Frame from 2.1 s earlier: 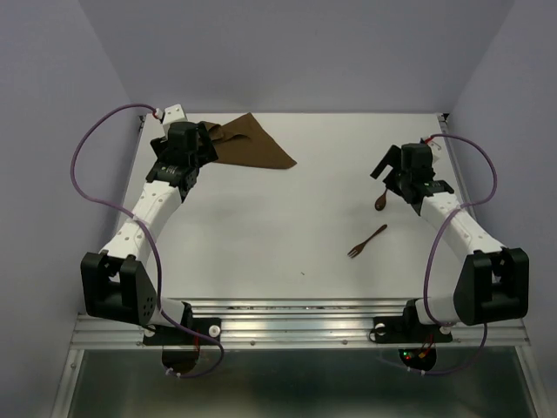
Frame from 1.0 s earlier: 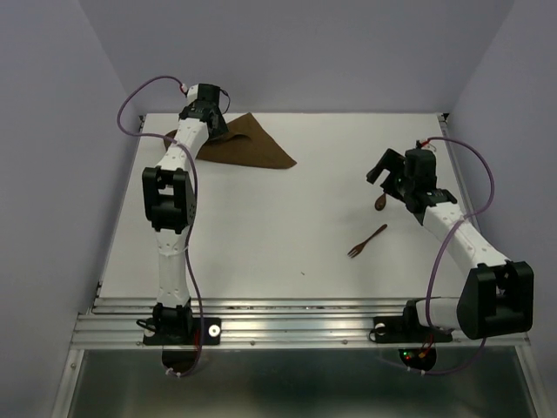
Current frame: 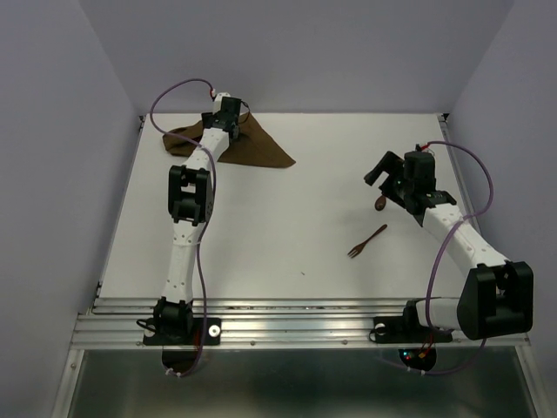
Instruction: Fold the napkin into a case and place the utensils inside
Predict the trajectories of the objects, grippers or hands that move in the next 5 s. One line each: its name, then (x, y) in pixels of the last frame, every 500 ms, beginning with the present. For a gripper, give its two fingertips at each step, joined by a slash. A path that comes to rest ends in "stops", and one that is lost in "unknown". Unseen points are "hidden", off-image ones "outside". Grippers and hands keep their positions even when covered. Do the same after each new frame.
brown cloth napkin: (232, 144) (232, 144) (232, 144) (232, 144) (232, 144) (232, 144) (233, 144) (233, 144) (235, 145) (241, 149) (244, 165)
robot's left gripper: (208, 140)/(226, 138) (206, 137)/(225, 134) (204, 134)/(222, 130) (202, 127)/(220, 123) (202, 125)/(220, 121) (203, 129)/(221, 124) (205, 134)/(220, 130) (209, 136)/(209, 135) (218, 138)/(218, 138) (220, 148)/(220, 148) (217, 197)/(217, 197)
robot's right gripper: (368, 176)/(389, 191) (367, 178)/(388, 193) (365, 180)/(386, 195) (363, 184)/(384, 199) (362, 182)/(383, 197) (360, 184)/(381, 199) (359, 184)/(380, 199) (359, 183)/(380, 198) (357, 179)/(377, 193) (329, 182)/(350, 191) (312, 184)/(328, 191)

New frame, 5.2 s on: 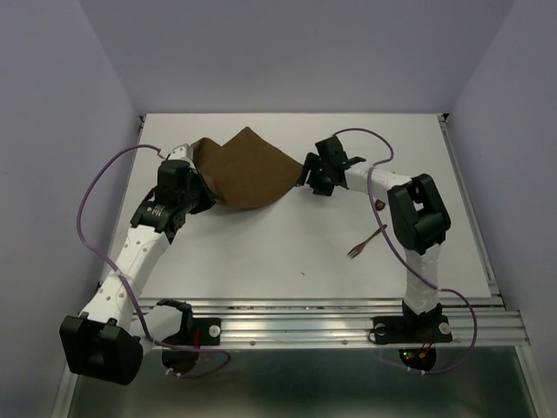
brown cloth napkin: (245, 171) (241, 167) (241, 163) (244, 163) (246, 165) (248, 167) (268, 180) (278, 185) (278, 185) (275, 185) (272, 183)
robot's left gripper: (215, 196)/(215, 196) (212, 195)/(212, 195) (211, 177)/(211, 177) (222, 157)/(222, 157) (223, 176)/(223, 176) (221, 177)/(221, 177) (228, 178)/(228, 178) (229, 185)/(229, 185) stops
robot's right gripper: (297, 185)/(312, 191) (289, 176)/(291, 177) (297, 166)/(297, 166) (317, 125)/(322, 127) (289, 155)/(295, 157) (291, 168)/(297, 169) (319, 202)/(324, 204) (332, 203)/(355, 212) (328, 213)/(347, 217) (325, 214)/(338, 215) (322, 212)/(335, 213)

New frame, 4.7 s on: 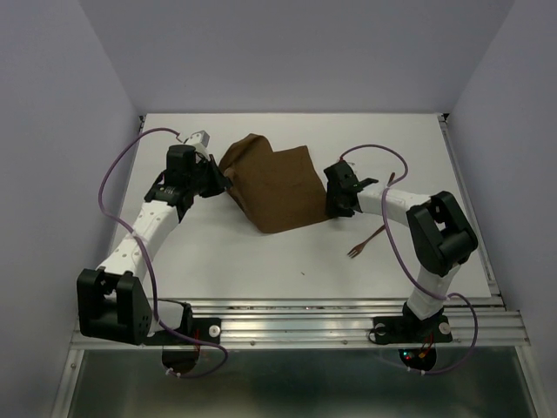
brown cloth napkin: (274, 185) (271, 183) (270, 183) (278, 178) (294, 136) (301, 137) (280, 173) (274, 196) (274, 190) (273, 190) (266, 190)
wooden fork: (366, 242) (366, 242) (366, 242) (366, 242) (366, 242) (366, 242) (366, 242) (372, 230) (373, 217) (372, 213) (369, 212)
robot's left gripper: (230, 183)/(230, 183) (231, 183)/(231, 183) (232, 183)/(232, 183) (230, 175)/(230, 175) (211, 98)/(211, 98) (194, 83)/(194, 83) (174, 91)/(174, 91) (204, 140)/(204, 140) (210, 139)/(210, 139) (209, 143)/(209, 143) (196, 131)/(196, 131)
robot's right gripper: (327, 214)/(335, 214) (319, 212)/(333, 212) (324, 211)/(324, 211) (335, 189)/(335, 189) (373, 82)/(373, 82) (425, 59)/(425, 59) (401, 85)/(401, 85) (342, 126)/(342, 126) (335, 122)/(335, 122) (336, 140)/(336, 140) (333, 145)/(333, 145)

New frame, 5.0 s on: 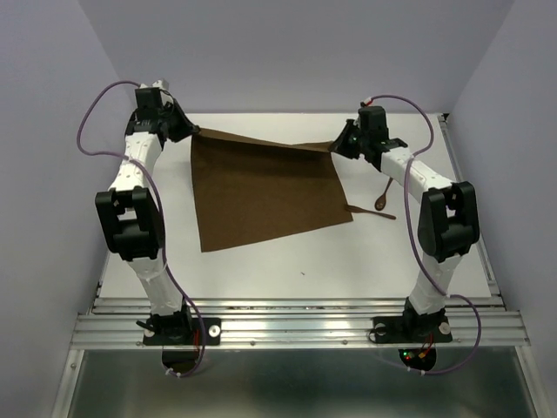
brown cloth napkin: (265, 190) (265, 190) (271, 199) (272, 203) stops
wooden fork: (369, 212) (369, 212) (369, 212) (370, 212) (370, 212) (371, 212) (371, 212) (371, 213) (373, 201) (382, 192) (382, 192)
wooden spoon: (384, 193) (384, 193) (384, 193) (384, 193) (384, 193) (384, 193) hidden hidden hidden hidden (392, 180)
robot's left gripper: (197, 129)/(197, 129) (199, 129)/(199, 129) (207, 168)/(207, 168) (210, 196)/(210, 196) (204, 217)/(219, 204) (197, 192)/(212, 182) (228, 200)/(243, 192) (231, 212)/(245, 203) (231, 214)/(245, 206) (230, 214)/(245, 207) (222, 196)/(238, 189)
robot's right gripper: (332, 147)/(332, 147) (328, 148)/(328, 148) (337, 173)/(337, 173) (342, 192)/(342, 192) (340, 207)/(350, 210) (358, 198)/(367, 202) (366, 208)/(370, 210) (362, 213)/(366, 215) (366, 198)/(370, 201) (374, 190)/(380, 197) (327, 186)/(335, 189)

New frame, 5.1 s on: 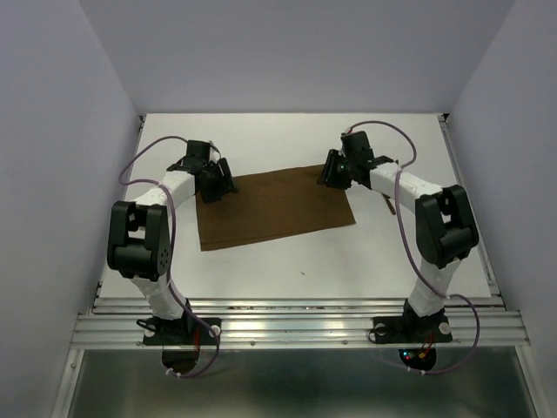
brown cloth napkin: (273, 206) (277, 207) (286, 218) (287, 216) (290, 211) (293, 206) stops
robot's left gripper: (222, 197)/(238, 191) (237, 195)/(252, 190) (239, 200)/(256, 196) (204, 225)/(216, 219) (214, 226)/(225, 220) (210, 215)/(222, 209) (217, 226)/(226, 222) (211, 225)/(220, 220) (213, 225)/(220, 221) (217, 223)/(217, 223) (215, 214)/(215, 214)
robot's right gripper: (320, 181)/(328, 183) (317, 179)/(325, 182) (335, 196)/(346, 199) (334, 189)/(346, 193) (333, 187)/(345, 191) (339, 183)/(351, 186) (338, 183)/(350, 187) (338, 183)/(350, 187) (338, 183)/(350, 188) (338, 185)/(350, 189) (340, 184)/(359, 190)

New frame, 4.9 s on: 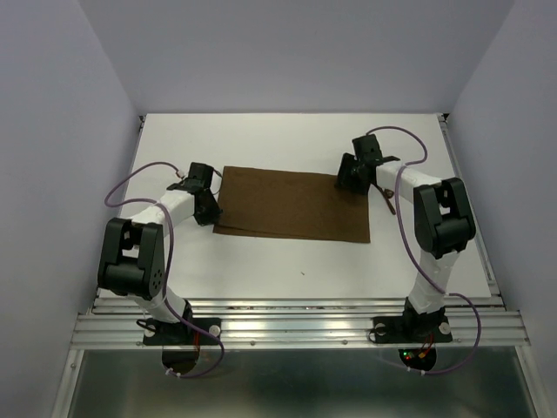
brown cloth napkin: (293, 205) (292, 205) (292, 205) (293, 205) (293, 205) (293, 205) (293, 205) (294, 205) (294, 200) (293, 186) (294, 185)
robot's left gripper: (216, 221)/(216, 221) (217, 208)/(217, 208) (219, 208)/(219, 208) (220, 208)/(220, 208) (222, 208)/(222, 208) (223, 209)/(223, 209) (223, 210)/(223, 210) (224, 210)/(224, 210) (228, 155)/(228, 155) (227, 122)/(227, 122) (229, 140)/(229, 140)
robot's right gripper: (337, 185)/(352, 190) (359, 199)/(382, 207) (365, 241)/(377, 247) (364, 243)/(369, 246) (366, 241)/(372, 244) (369, 241)/(369, 241) (368, 237)/(372, 239) (371, 234)/(371, 234) (369, 163)/(369, 163) (368, 126)/(368, 126) (366, 140)/(366, 140)

